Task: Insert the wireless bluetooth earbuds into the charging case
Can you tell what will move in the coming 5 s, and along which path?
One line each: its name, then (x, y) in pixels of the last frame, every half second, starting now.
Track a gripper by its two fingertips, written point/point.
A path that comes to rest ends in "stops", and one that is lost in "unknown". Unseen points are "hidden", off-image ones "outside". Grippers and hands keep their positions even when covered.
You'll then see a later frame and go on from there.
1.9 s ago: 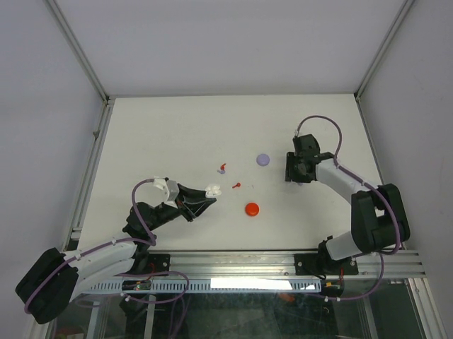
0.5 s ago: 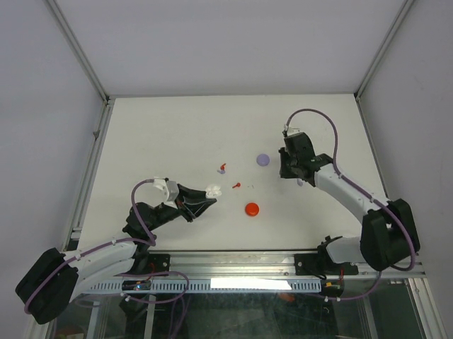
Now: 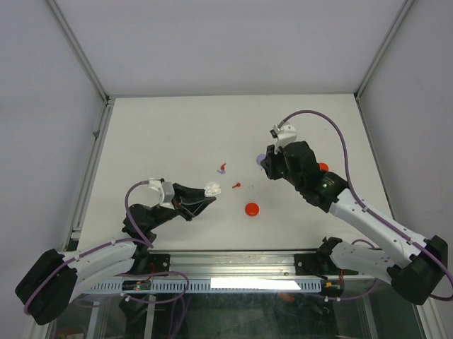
white earbud: hidden hidden (228, 173) (220, 181) (216, 183) (215, 184) stops
robot's right gripper: (263, 161)/(266, 161) (241, 162)/(244, 160) (226, 176)/(228, 173) (217, 183)/(219, 179) (214, 184)/(216, 180) (213, 186)/(215, 182) (213, 186)/(215, 183) (212, 189)/(213, 186) (213, 191)/(214, 188) (212, 194)/(214, 189) (213, 200)/(217, 185)

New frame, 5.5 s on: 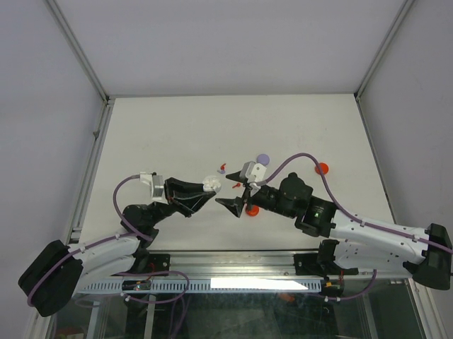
white charging case: (212, 184) (212, 184) (212, 184) (211, 185) (214, 187) (217, 187) (219, 186) (221, 194) (223, 202) (226, 209) (229, 207)
robot's left gripper: (213, 185)/(215, 190) (213, 186)/(215, 190) (213, 186)/(215, 190) (213, 186)/(215, 190) (215, 188)/(216, 193) (220, 188)/(221, 193) (221, 187)/(222, 192) (221, 186)/(222, 189) (219, 198)/(221, 199) (225, 212)/(228, 211) (220, 211)/(232, 207)
robot's right gripper: (216, 198)/(225, 177) (213, 194)/(225, 173) (215, 188)/(229, 168) (219, 186)/(234, 166) (222, 190)/(235, 170) (219, 188)/(227, 172) (218, 190)/(221, 177) (220, 189)/(224, 174) (237, 180)/(251, 170) (248, 181)/(264, 173) (250, 183)/(267, 175)

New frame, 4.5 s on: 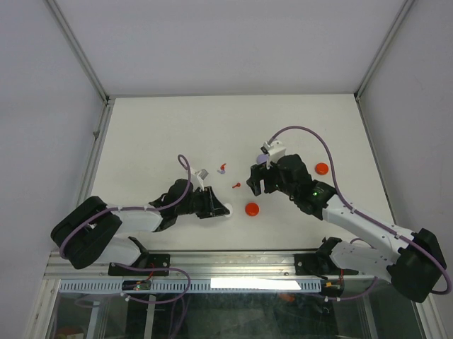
purple charging case: (263, 160) hidden hidden hidden hidden hidden (233, 175) (227, 178) stops
robot's left gripper: (225, 212)/(229, 211) (219, 210)/(231, 207) (200, 201)/(218, 194) (188, 195)/(206, 187) (189, 196)/(207, 188) (196, 189)/(211, 182) (207, 182)/(218, 177) (217, 178)/(224, 175) (223, 176)/(224, 176) (223, 178)/(226, 177) (225, 181)/(227, 181)
robot's right gripper: (248, 181)/(265, 173) (250, 183)/(267, 175) (256, 169)/(274, 162) (256, 163)/(270, 156) (256, 164)/(265, 159) (249, 170)/(259, 164) (230, 180)/(239, 171) (222, 184)/(230, 173) (222, 185)/(229, 174) stops

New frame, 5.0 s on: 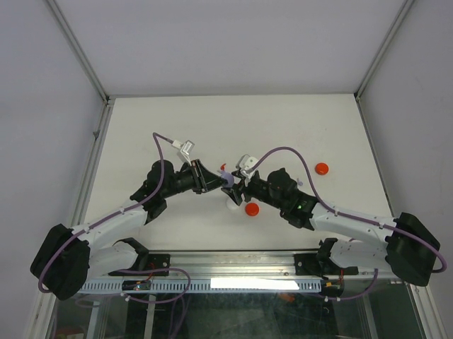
purple charging case: (228, 180) (228, 173) (228, 184) (229, 188) (227, 188) (227, 187) (227, 186) (228, 186) (227, 187) (233, 182) (241, 174)
robot's left gripper: (225, 181)/(227, 181) (225, 173)/(227, 176) (226, 183)/(226, 188) (226, 186)/(227, 191) (225, 187)/(226, 191) (225, 180)/(227, 192) (225, 177)/(228, 189) (225, 176)/(228, 187) (223, 173)/(227, 183) (221, 168)/(226, 180) (211, 164)/(222, 171)
robot's right gripper: (222, 188)/(231, 174) (231, 190)/(239, 171) (231, 197)/(233, 180) (227, 195)/(228, 185) (226, 194)/(226, 189) (225, 193)/(225, 188) (226, 193)/(226, 188) (227, 193)/(227, 188) (227, 194)/(227, 189) (228, 194)/(228, 189) (239, 182)/(242, 179)

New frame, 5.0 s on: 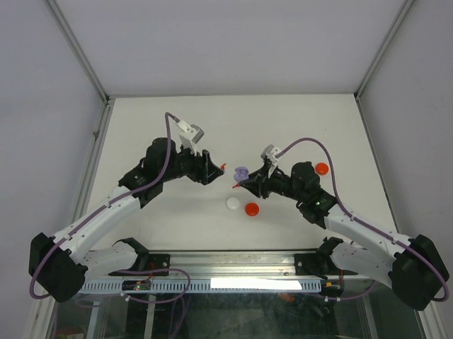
purple charging case: (241, 174) (254, 175) (258, 174) (259, 174) (259, 173) (260, 173) (260, 172) (261, 172) (261, 172) (260, 172) (257, 171)
robot's left gripper: (211, 164)/(223, 171) (216, 172)/(227, 175) (222, 166)/(232, 169) (223, 167)/(233, 170) (226, 171)/(232, 173) (225, 173)/(231, 176) (225, 176)/(231, 178) (226, 175)/(230, 177) (226, 177)/(231, 179) (227, 177)/(230, 178) (223, 167)/(226, 168)
robot's right gripper: (240, 182)/(242, 178) (254, 182)/(257, 179) (256, 180)/(259, 177) stops

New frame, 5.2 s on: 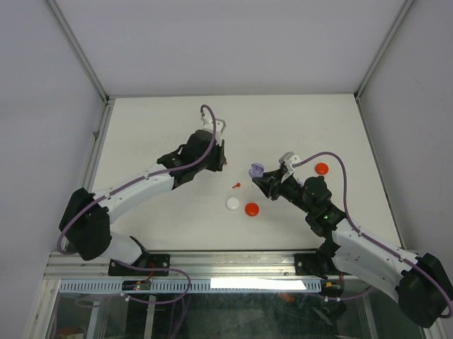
purple charging case: (256, 171) (252, 166) (249, 164) (247, 163) (247, 164) (247, 164) (247, 163) (248, 163) (246, 165) (244, 168) (241, 172)
purple earbud: hidden hidden hidden (243, 159) (246, 161) (246, 162) (246, 163) (245, 165) (244, 167) (242, 170) (239, 174)
robot's left gripper: (222, 159)/(225, 160) (224, 151)/(227, 152) (235, 156)/(237, 158) (241, 155)/(243, 157) (244, 157)/(245, 159) (244, 158)/(246, 159) (244, 159)/(246, 160) (241, 159)/(244, 161) (231, 159)/(238, 165) (232, 172)/(236, 181) (234, 172)/(237, 182)
robot's right gripper: (253, 178)/(257, 174) (249, 173)/(252, 169) (245, 168)/(248, 164) (243, 169)/(246, 165) (242, 170)/(245, 166) (243, 170)/(246, 165) (243, 170)/(246, 165) (243, 170)/(246, 166) (244, 170)/(246, 166) (240, 176)/(241, 171) (237, 180)/(238, 175)

